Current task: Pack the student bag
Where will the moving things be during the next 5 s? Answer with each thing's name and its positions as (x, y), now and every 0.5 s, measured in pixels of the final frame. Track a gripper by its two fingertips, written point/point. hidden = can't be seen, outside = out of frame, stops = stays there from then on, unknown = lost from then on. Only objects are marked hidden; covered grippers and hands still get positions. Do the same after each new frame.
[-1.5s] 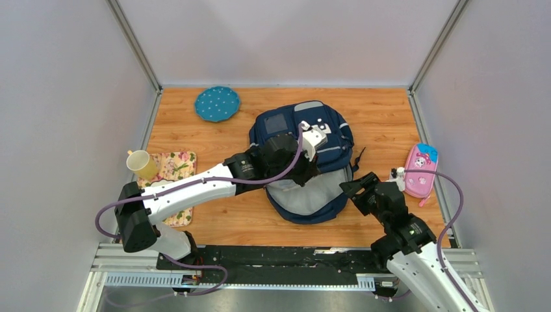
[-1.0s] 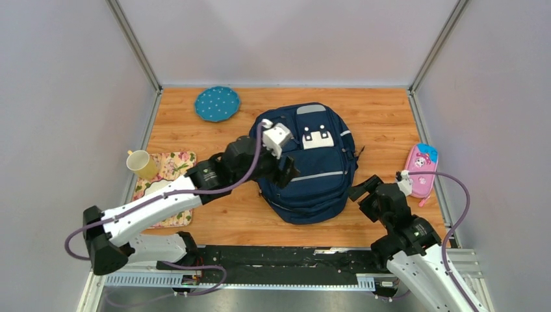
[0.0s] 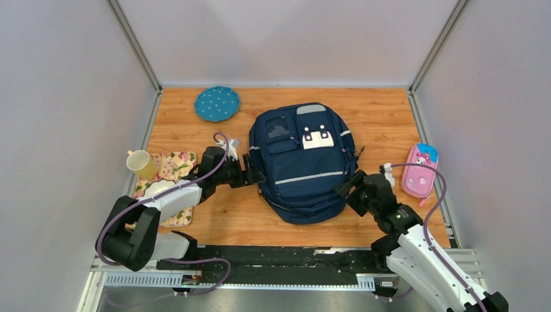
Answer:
navy blue backpack: (303, 163) (298, 163) (294, 163) (289, 163) (285, 161) (281, 160) stops
robot's left gripper: (252, 181)/(264, 178) (256, 185)/(264, 183) (262, 185)/(262, 185) (268, 203)/(268, 203) (268, 204)/(268, 204) (278, 199)/(278, 199) stops
robot's right gripper: (334, 187)/(346, 199) (335, 188)/(348, 200) (334, 184)/(347, 197) (319, 159)/(333, 168) (328, 146)/(345, 152) (299, 222)/(314, 217) (278, 215)/(294, 211) (274, 208)/(288, 206) (277, 204)/(282, 204) (282, 206)/(283, 206) (281, 209)/(283, 208)

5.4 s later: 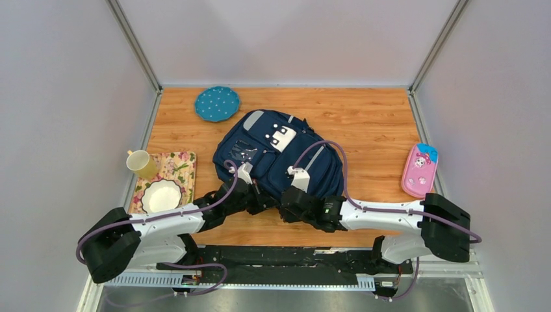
robot's left gripper: (279, 203)/(279, 203) (275, 201)/(275, 201) (267, 200)/(267, 200) (250, 204)/(259, 205) (276, 205)/(286, 217) (287, 209)/(294, 224) (292, 216)/(294, 220) stops
robot's right gripper: (281, 210)/(281, 210) (286, 212)/(286, 212) (301, 209)/(301, 209) (306, 216)/(306, 216) stops

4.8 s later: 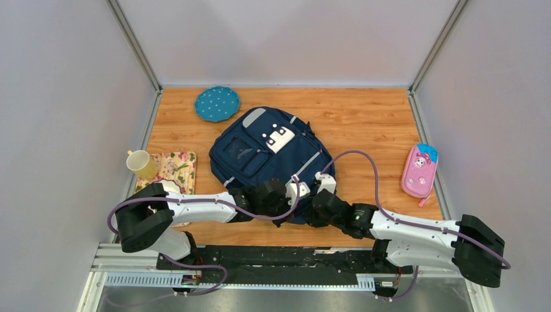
navy blue backpack: (271, 164) (270, 166) (268, 169) (268, 170) (269, 171) (266, 174) (264, 180) stops
robot's left gripper: (293, 218)/(293, 218) (289, 219)/(289, 219) (263, 221)/(265, 224) (283, 204)/(291, 219) (298, 214)/(302, 224) (290, 224)/(290, 224) (263, 230)/(263, 230) (266, 212)/(273, 220) (291, 204)/(300, 217) (292, 191)/(302, 204) (297, 198)/(297, 198)
robot's right gripper: (304, 217)/(306, 216) (313, 214)/(313, 214) (317, 211)/(317, 211) stops

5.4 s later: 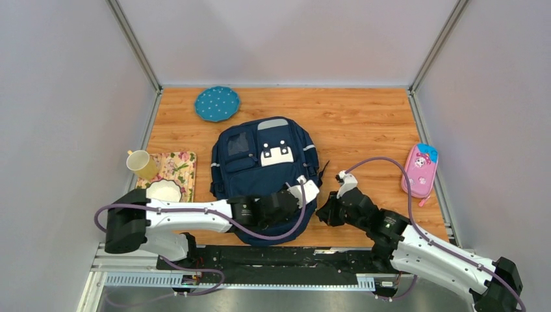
robot's left gripper: (293, 196)/(293, 196) (287, 196)/(287, 196) (278, 200)/(278, 200) (272, 203)/(272, 203) (272, 206)/(272, 206) (272, 206)/(272, 206) stops
robot's right gripper: (318, 212)/(318, 212) (316, 213)/(316, 213) (313, 213)/(313, 213) (312, 206)/(312, 206) (312, 197)/(312, 197) (310, 189)/(310, 189) (308, 187)/(309, 187) (307, 194)/(312, 194) (310, 197)/(315, 195) (304, 194)/(310, 192) (304, 193)/(304, 193)

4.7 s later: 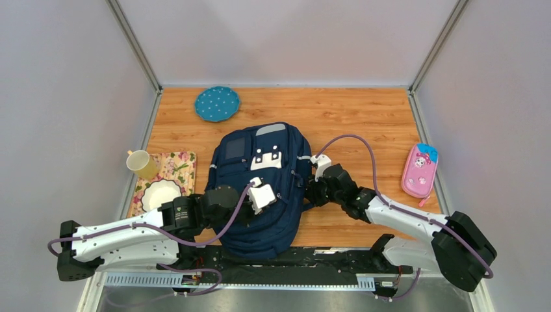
navy blue backpack: (259, 190) (259, 190) (258, 190) (258, 190) (257, 190) (257, 191) (267, 187) (287, 178) (306, 170) stops
robot's left gripper: (268, 205)/(268, 205) (267, 204)/(267, 204) (267, 204)/(267, 204) (266, 204)/(266, 204) (265, 204)/(265, 204) (269, 209)/(269, 209) (269, 209)/(269, 209) (276, 206)/(276, 206) (274, 175)/(287, 189) (262, 216)/(274, 221) (265, 213)/(278, 215)
robot's right gripper: (305, 194)/(306, 193) (302, 196)/(303, 196) (308, 201)/(308, 201) (307, 193)/(307, 193) (308, 183)/(321, 180) (296, 158)/(308, 162) (287, 159)/(293, 161) (300, 155)/(300, 155) (343, 168)/(343, 168) (343, 176)/(343, 176) (339, 178)/(339, 178)

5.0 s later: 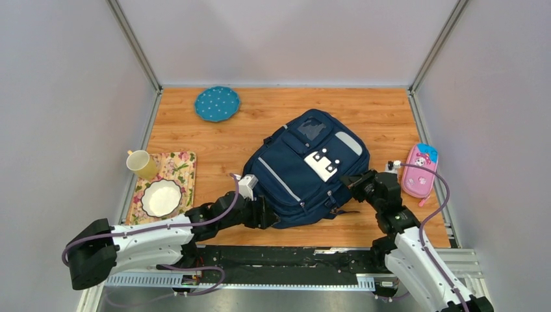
navy blue backpack: (307, 169) (306, 169) (306, 169) (306, 169) (301, 169) (293, 170) stops
robot's left gripper: (265, 215)/(279, 217) (245, 194)/(259, 193) (237, 193)/(251, 193) (248, 208)/(262, 212) (265, 202)/(278, 209) (276, 205)/(291, 215) (277, 199)/(291, 207) (280, 199)/(287, 201) (282, 206)/(286, 207) (281, 201)/(289, 203) (282, 202)/(285, 202)
robot's right gripper: (340, 177)/(340, 177) (327, 185)/(336, 196) (339, 171)/(356, 183) (359, 151)/(381, 165) (353, 164)/(366, 176) (342, 184)/(344, 188) (336, 188)/(338, 191) stops

